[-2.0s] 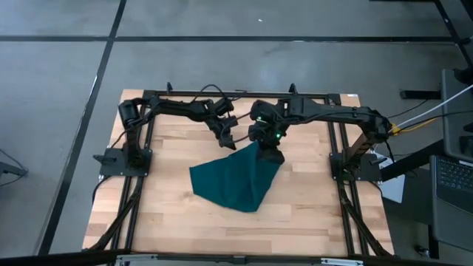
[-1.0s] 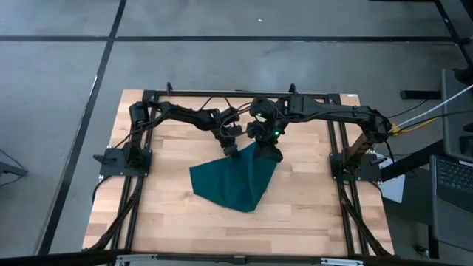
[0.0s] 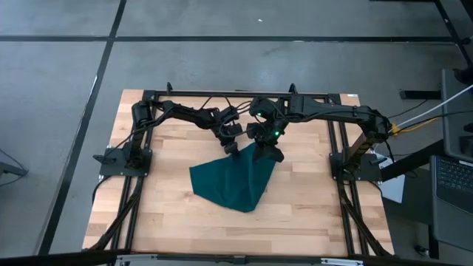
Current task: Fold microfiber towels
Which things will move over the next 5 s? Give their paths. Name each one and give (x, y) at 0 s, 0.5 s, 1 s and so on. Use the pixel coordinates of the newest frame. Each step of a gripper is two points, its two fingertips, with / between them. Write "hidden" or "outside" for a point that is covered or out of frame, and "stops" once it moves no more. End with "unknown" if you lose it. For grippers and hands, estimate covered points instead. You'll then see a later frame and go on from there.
teal microfiber towel: (236, 179) (236, 179) (235, 168) (235, 150) (232, 107) (240, 79) (238, 64) (237, 64) (238, 79) (235, 103) (232, 120)
robot's left gripper: (238, 153)/(240, 156) (239, 160)/(239, 160) (253, 149)/(253, 149) (251, 117)/(251, 117) (227, 70)/(227, 70) (194, 46)/(194, 46) (173, 35)/(173, 35) (170, 31)/(170, 31) (181, 50)/(182, 50) (191, 81)/(191, 81) (190, 105)/(190, 105)
robot's right gripper: (253, 160)/(253, 160) (254, 160)/(254, 160) (252, 158)/(252, 158) (255, 127)/(255, 127) (273, 81)/(273, 81) (285, 59)/(285, 59) (299, 34)/(299, 34) (298, 31)/(298, 31) (288, 57)/(288, 57) (279, 83)/(279, 83) (271, 108)/(271, 108)

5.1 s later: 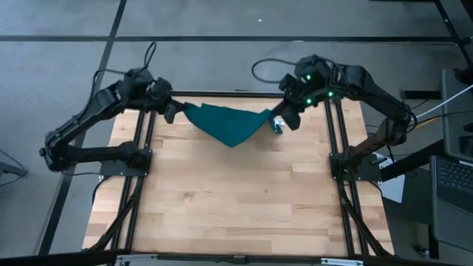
teal microfiber towel: (231, 123) (229, 137) (232, 151) (236, 161) (237, 165) (237, 164) (236, 160) (235, 157) (236, 158) (238, 155) (240, 154)
robot's left gripper: (188, 107)/(188, 107) (178, 124)/(178, 124) (189, 154)/(189, 154) (190, 162)/(190, 162) (186, 169)/(186, 169) (185, 160)/(185, 160) (184, 151)/(184, 151) (189, 139)/(189, 139) (192, 129)/(193, 129) (194, 123)/(194, 123) (204, 121)/(205, 121)
robot's right gripper: (271, 114)/(271, 114) (269, 149)/(269, 149) (273, 171)/(273, 171) (278, 189)/(278, 189) (281, 203)/(281, 203) (278, 196)/(278, 196) (277, 167)/(277, 167) (284, 159)/(284, 159) (283, 163)/(283, 163) (289, 155)/(289, 155) (292, 151)/(294, 150)

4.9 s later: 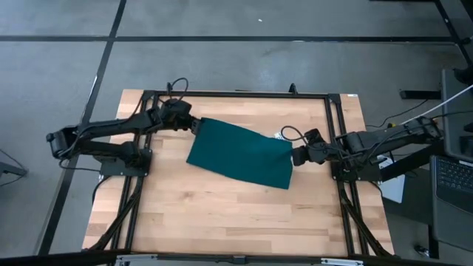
robot's left gripper: (204, 121)/(204, 121) (202, 116)/(205, 118) (196, 141)/(200, 144) (194, 148)/(199, 150) (208, 142)/(213, 144) (217, 141)/(220, 142) (216, 133)/(219, 135) stops
robot's right gripper: (292, 152)/(293, 152) (290, 150)/(297, 148) (286, 164)/(292, 163) (278, 163)/(283, 162) (272, 163)/(276, 163) (279, 167)/(284, 167) (280, 170)/(285, 170) (272, 165)/(276, 167) (271, 160)/(275, 161) (268, 157)/(272, 158) (255, 156)/(259, 157)

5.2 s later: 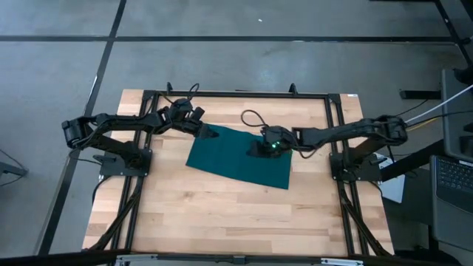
robot's right gripper: (246, 154)/(250, 154) (267, 151)/(275, 150) (287, 157)/(294, 156) (289, 152)/(297, 153) (288, 144)/(294, 145) (285, 147)/(292, 148) (287, 142)/(288, 143) (285, 143)/(286, 143) (289, 146)/(292, 146) (288, 154)/(298, 157) (292, 163)/(300, 164)

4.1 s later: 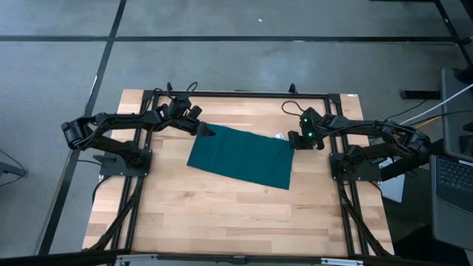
teal microfiber towel: (241, 156) (241, 156) (240, 155) (239, 155) (250, 155) (260, 156) (292, 144) (320, 129) (280, 138) (247, 140) (242, 140)
robot's left gripper: (213, 134)/(216, 134) (213, 135)/(216, 136) (213, 135)/(215, 136) (211, 139)/(213, 141) (210, 140)/(212, 142) (212, 137)/(215, 138) (217, 129)/(219, 129) (222, 120)/(223, 120) (223, 118)/(223, 118) (216, 109)/(216, 110) (212, 106)/(212, 106)
robot's right gripper: (291, 148)/(295, 149) (289, 156)/(299, 159) (291, 163)/(299, 165) (282, 158)/(289, 162) (281, 159)/(281, 159) (292, 157)/(292, 158) (327, 139)/(327, 139) (331, 104)/(331, 104) (253, 112)/(253, 112) (209, 122)/(210, 122) (205, 124)/(211, 124)

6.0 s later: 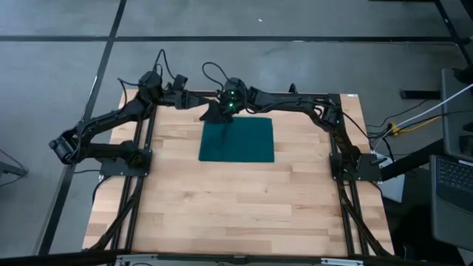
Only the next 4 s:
robot's left gripper: (210, 102)/(209, 103) (212, 112)/(213, 113) (225, 122)/(226, 122) (229, 124)/(231, 124) (220, 140)/(223, 140) (217, 114)/(220, 113) (197, 128)/(202, 128) (190, 143)/(195, 142) (189, 143)/(194, 142)
robot's right gripper: (200, 118)/(207, 121) (208, 94)/(212, 98) (211, 94)/(214, 96) (211, 94)/(214, 95) (211, 94)/(214, 95) (211, 94)/(214, 96) stops

